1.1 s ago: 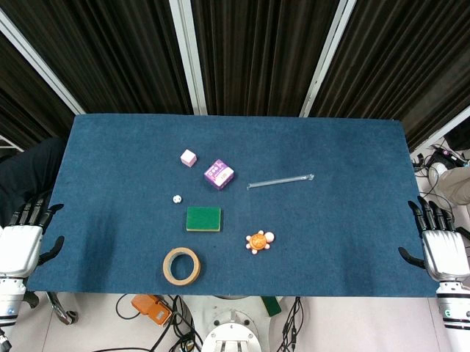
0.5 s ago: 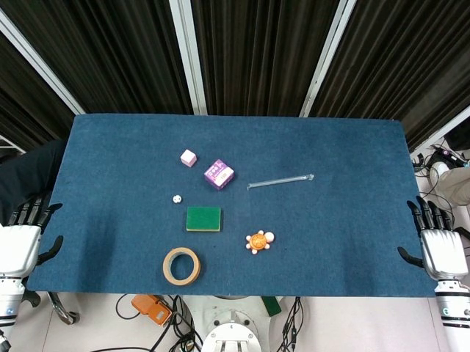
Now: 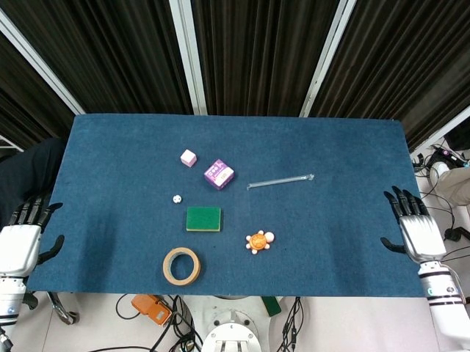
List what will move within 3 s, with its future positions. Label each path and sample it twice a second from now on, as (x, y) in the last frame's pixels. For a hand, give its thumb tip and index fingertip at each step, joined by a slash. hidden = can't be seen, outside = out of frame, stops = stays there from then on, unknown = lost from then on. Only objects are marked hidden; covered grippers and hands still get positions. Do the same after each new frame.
clear plastic tube: (281, 181) (281, 181) (281, 181) (281, 181) (278, 177) (272, 172) (245, 152)
right robot hand: (382, 239)/(385, 192) (330, 202)/(320, 172) (294, 194)/(287, 172) (282, 190)/(277, 175) (277, 183)/(274, 174) (270, 176)/(268, 168) (243, 155)/(242, 148)

